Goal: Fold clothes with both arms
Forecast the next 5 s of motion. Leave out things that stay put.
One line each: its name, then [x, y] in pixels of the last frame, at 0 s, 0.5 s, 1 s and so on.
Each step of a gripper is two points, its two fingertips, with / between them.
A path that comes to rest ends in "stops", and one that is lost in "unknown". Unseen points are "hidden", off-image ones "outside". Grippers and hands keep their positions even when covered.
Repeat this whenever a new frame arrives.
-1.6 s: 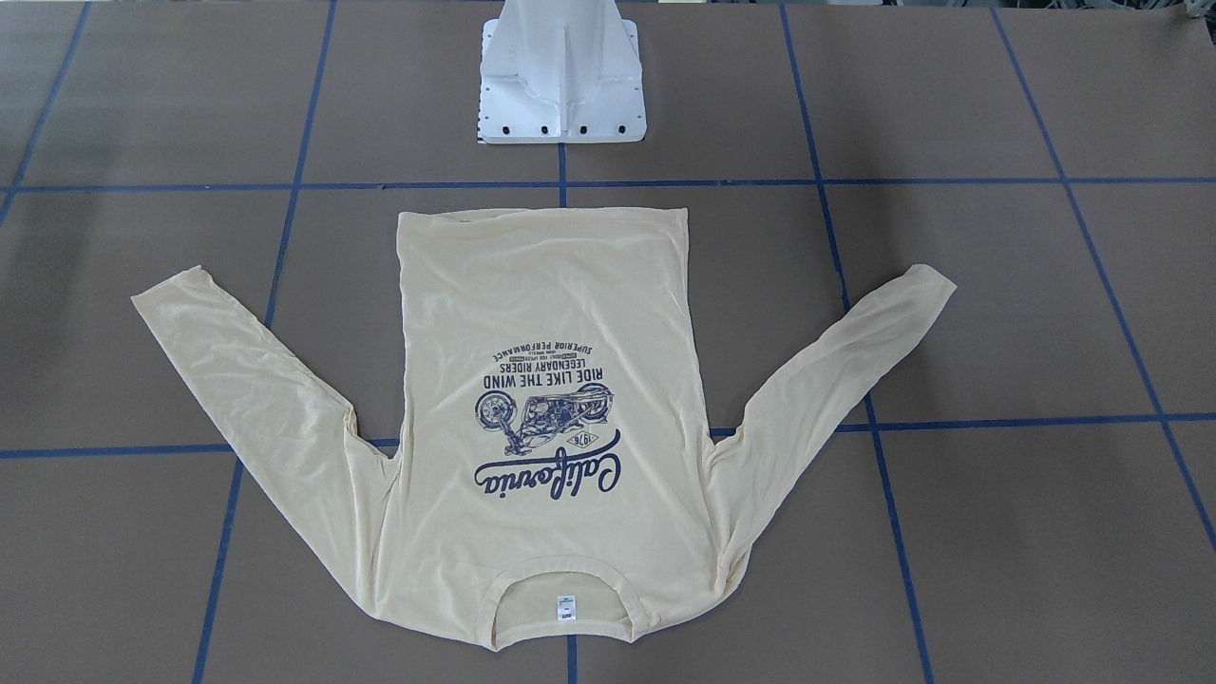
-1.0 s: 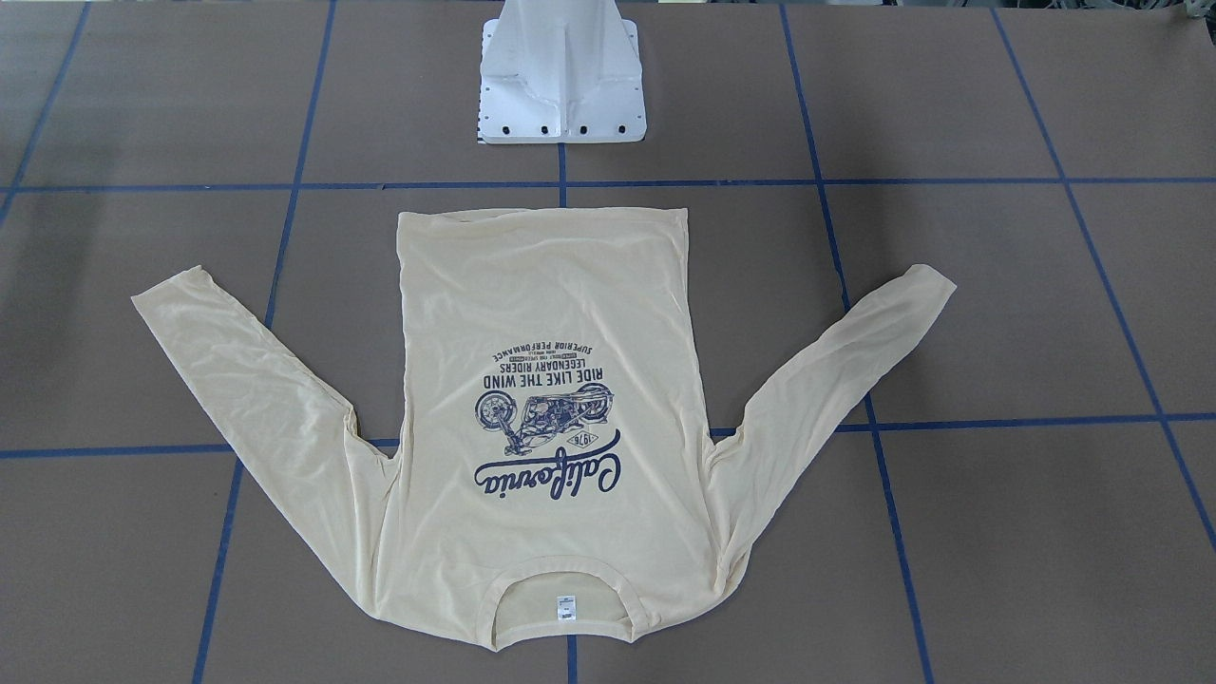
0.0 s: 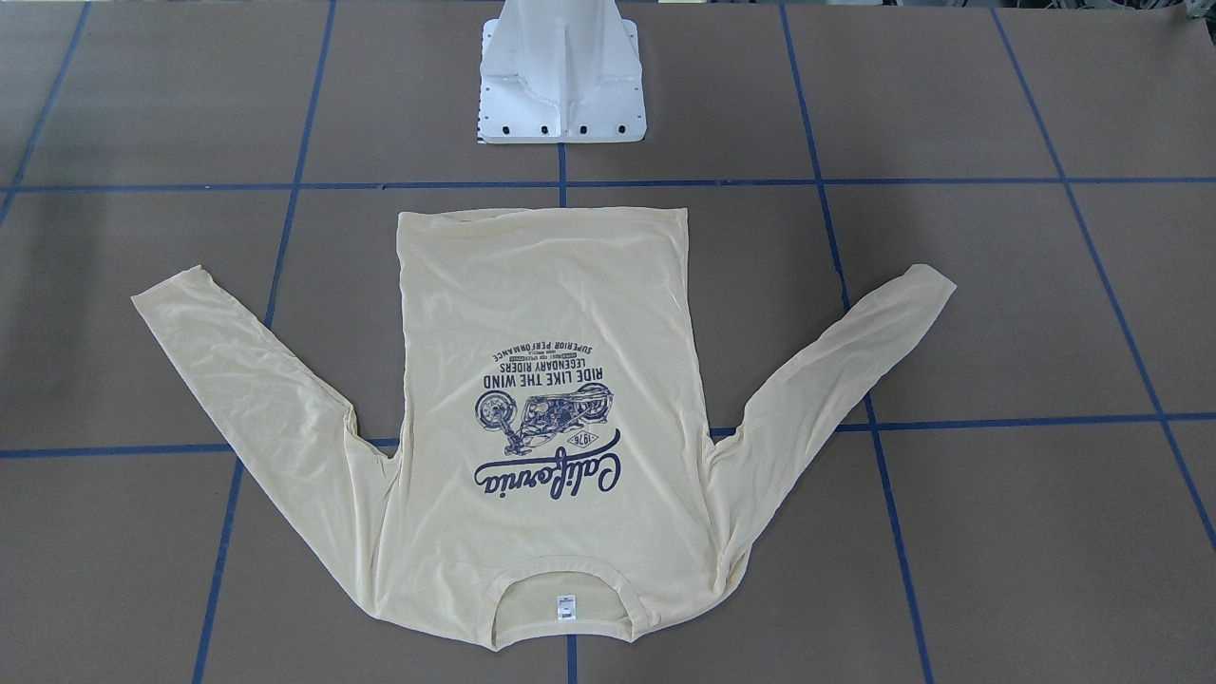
robot's right gripper: outside outside [19, 276]/outside [121, 279]/[51, 286] [163, 295]/[106, 301] [158, 310]/[120, 315] [152, 309]/[126, 312] [148, 305]/[124, 308] [153, 302]/[129, 305] [146, 302]/[141, 303] [150, 287]/[149, 287]

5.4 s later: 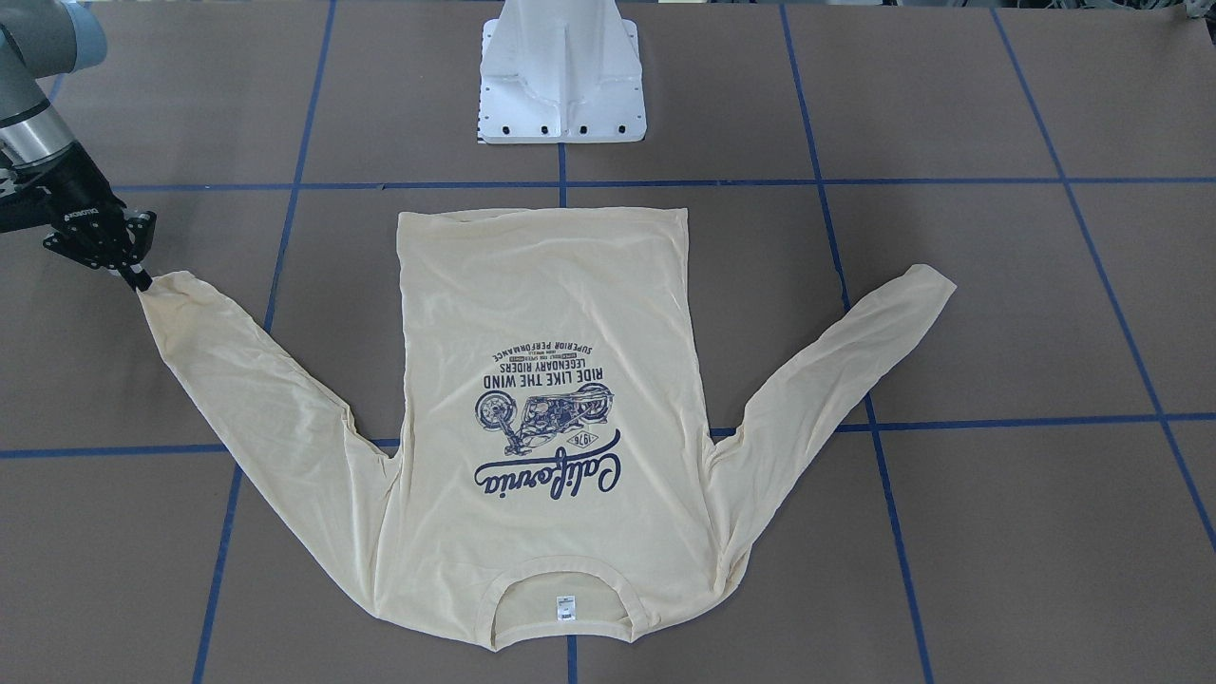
cream long-sleeve printed shirt: [540, 433] [548, 437] [561, 436] [574, 435] [578, 433] stops
robot's left gripper: outside outside outside outside outside outside outside outside outside outside/[1133, 308] [1088, 347]/[1013, 317]
robot's right gripper: [150, 302]/[149, 302] [224, 379]/[223, 379] [355, 433]/[354, 433] [534, 481]/[533, 482] [682, 458]/[681, 458] [729, 438]/[728, 438] [752, 440]/[741, 441] [796, 431]/[735, 432] [759, 410]/[669, 408] [512, 384]/[419, 391] [215, 285]/[114, 304]

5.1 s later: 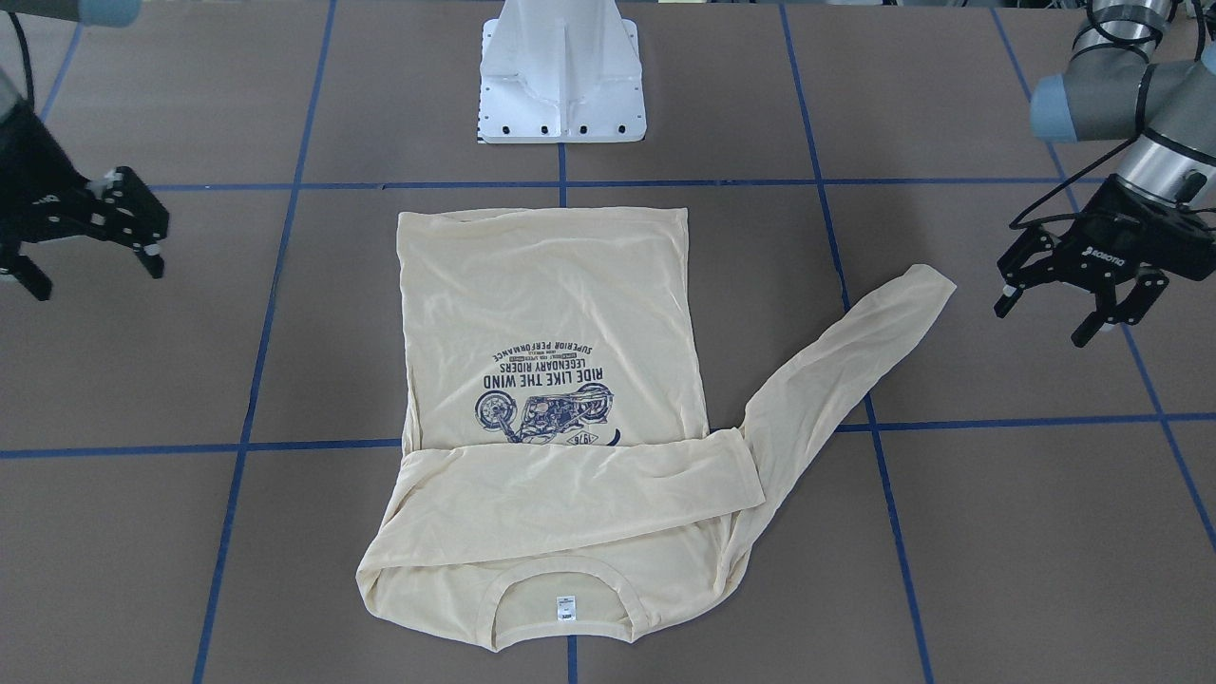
robot's left gripper: [1075, 346]/[1001, 318] [1038, 325]/[970, 304] [1011, 308]/[961, 295] [971, 303]/[937, 297] [964, 302]/[939, 297] [964, 299]/[939, 294] [958, 297]/[935, 292] [957, 297]/[939, 294] [946, 292]/[946, 292] [959, 277]/[959, 277] [943, 319]/[942, 319]
robot's right gripper: [172, 277]/[70, 297] outside outside stops

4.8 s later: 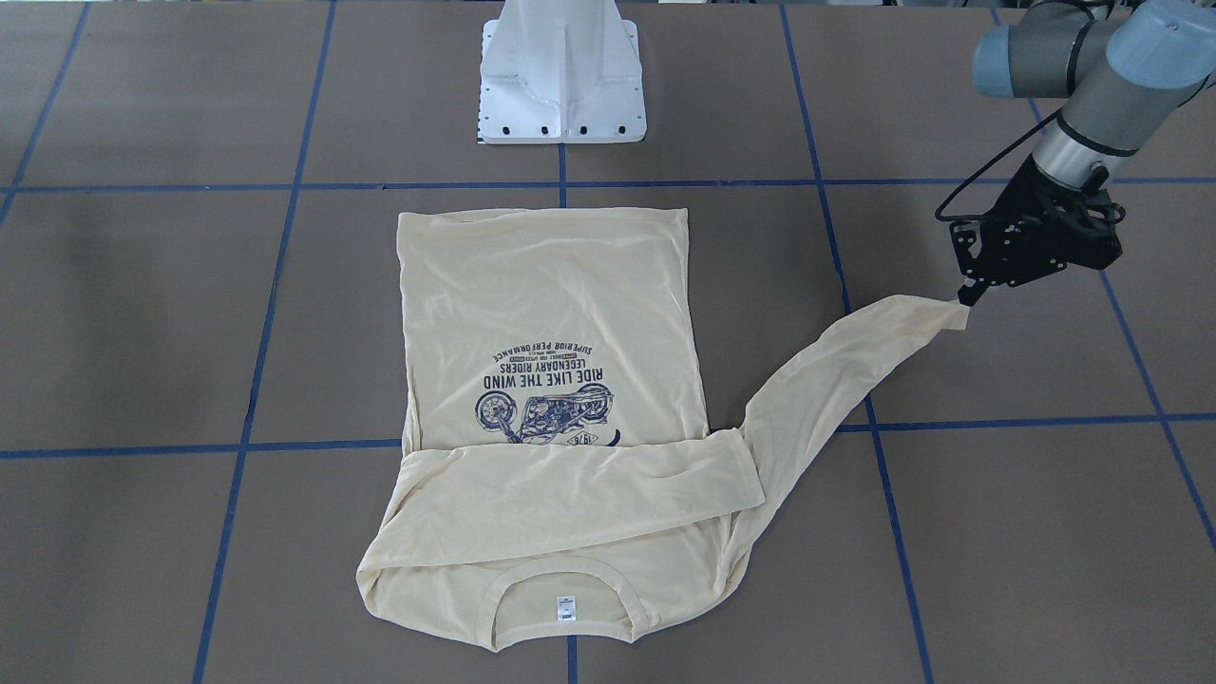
cream long-sleeve printed shirt: [583, 433] [575, 434] [567, 434] [559, 435] stops
robot's left gripper: [963, 302]/[963, 302] [898, 326]/[897, 326] [804, 382]/[804, 382] [651, 468]/[651, 468] [481, 454]/[480, 454] [415, 455]/[415, 455] [364, 461]/[361, 461] [408, 453]/[318, 459] [546, 395]/[459, 387] [734, 296]/[654, 275] [810, 248]/[735, 230]
robot's right gripper: outside outside outside outside outside outside outside outside outside [32, 249]/outside [205, 213]/[128, 222]

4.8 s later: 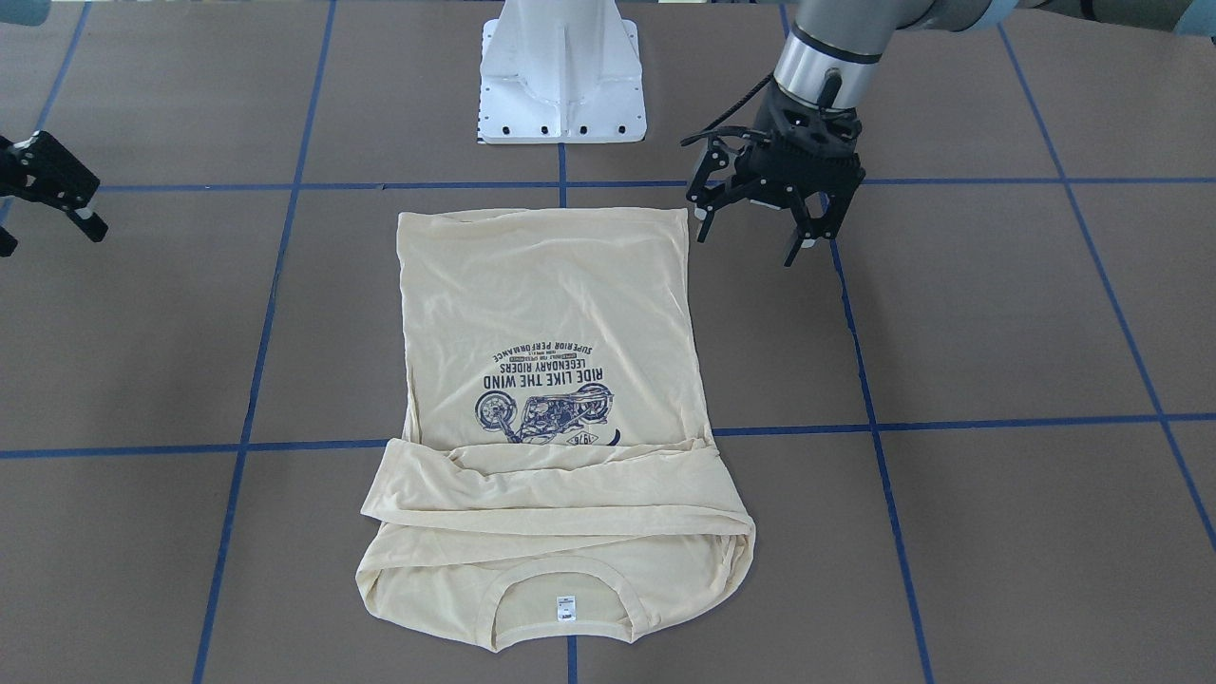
robot's left gripper: [793, 256]/[715, 235] [802, 236]/[731, 222] [756, 219]/[694, 211] [727, 238]/[681, 233] [697, 223]/[666, 219] [688, 216]/[663, 212] [683, 214]/[666, 212] [673, 210]/[672, 210] stops
robot's right gripper: [140, 230]/[59, 242] [269, 190]/[197, 193] [313, 179]/[244, 180] [319, 182]/[251, 182] [320, 182]/[252, 183] [320, 182]/[251, 183] [320, 183]/[251, 183] [324, 192]/[257, 192] [360, 207]/[296, 207] [386, 217]/[337, 216] [414, 214]/[378, 214]

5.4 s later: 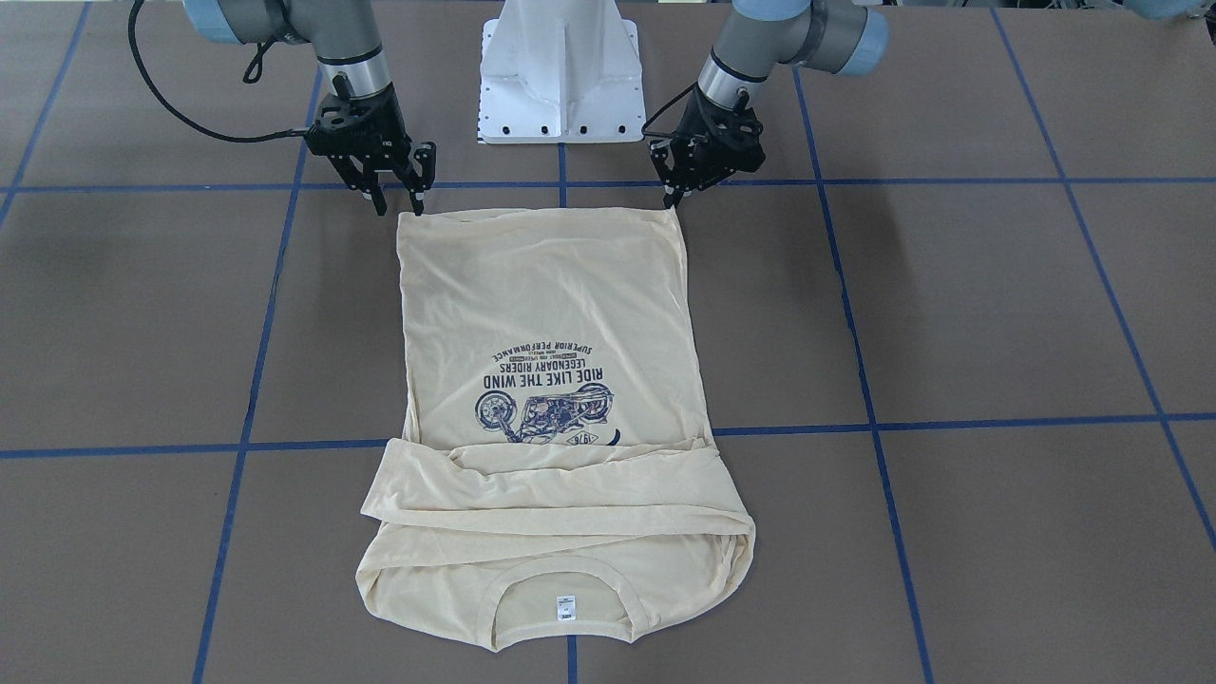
cream long-sleeve printed shirt: [553, 433] [553, 433] [553, 433] [553, 433] [553, 433] [550, 398] [546, 358] [543, 311] [538, 224] [536, 260] [535, 296]
robot's left gripper: [668, 209]/[667, 209] [668, 209]/[668, 209] [669, 209]/[668, 209] [669, 209]/[668, 208] [668, 207]/[667, 207] [668, 204]/[667, 204] [674, 163]/[673, 163] [685, 63]/[685, 62] [677, 2]/[677, 2] [659, 104]/[658, 104] [670, 175]/[670, 175]
robot's right gripper: [419, 213]/[385, 213] [420, 213]/[389, 213] [424, 214]/[396, 214] [422, 218]/[394, 219] [415, 224]/[394, 224] [412, 223]/[411, 223] [412, 184]/[411, 184] [404, 49]/[403, 49] [404, 1]/[403, 1] [406, 108]/[405, 109] [398, 184]/[398, 184]

